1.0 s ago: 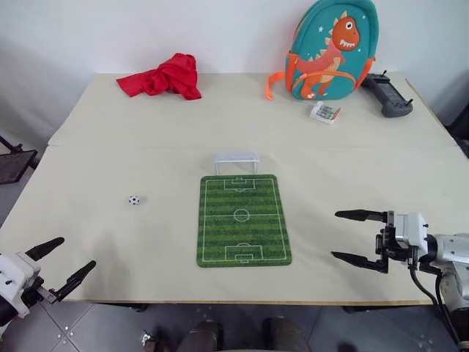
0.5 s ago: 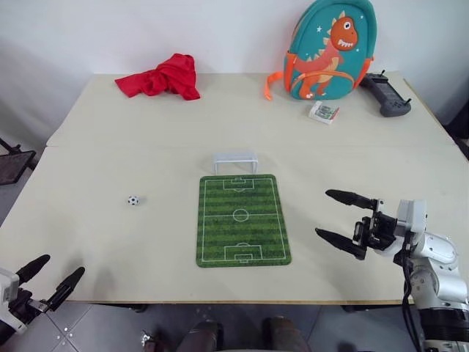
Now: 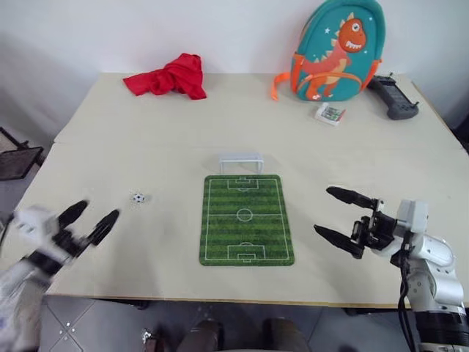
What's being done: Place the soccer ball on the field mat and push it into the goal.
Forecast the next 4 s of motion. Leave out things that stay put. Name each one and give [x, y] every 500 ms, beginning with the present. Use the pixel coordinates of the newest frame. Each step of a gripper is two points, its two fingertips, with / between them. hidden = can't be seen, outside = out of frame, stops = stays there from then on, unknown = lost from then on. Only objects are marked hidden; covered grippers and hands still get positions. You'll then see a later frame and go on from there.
small soccer ball: [138, 198] [132, 200] [171, 219] [210, 237] [236, 249] [243, 249] [248, 249] stops
left gripper: [88, 202]/[119, 211] [121, 189]/[149, 198] [167, 210]/[184, 221] [213, 230]/[219, 243] [242, 241]/[244, 258] [250, 239]/[252, 262] [252, 235]/[255, 261] [239, 233]/[245, 256] [258, 266]/[259, 273]
right gripper: [326, 189]/[314, 226] [321, 198]/[309, 234] [332, 210]/[326, 250] [342, 222]/[343, 266] [343, 231]/[345, 275] [335, 233]/[335, 278] [330, 233]/[329, 279] [333, 228]/[330, 272] [339, 226]/[335, 268]

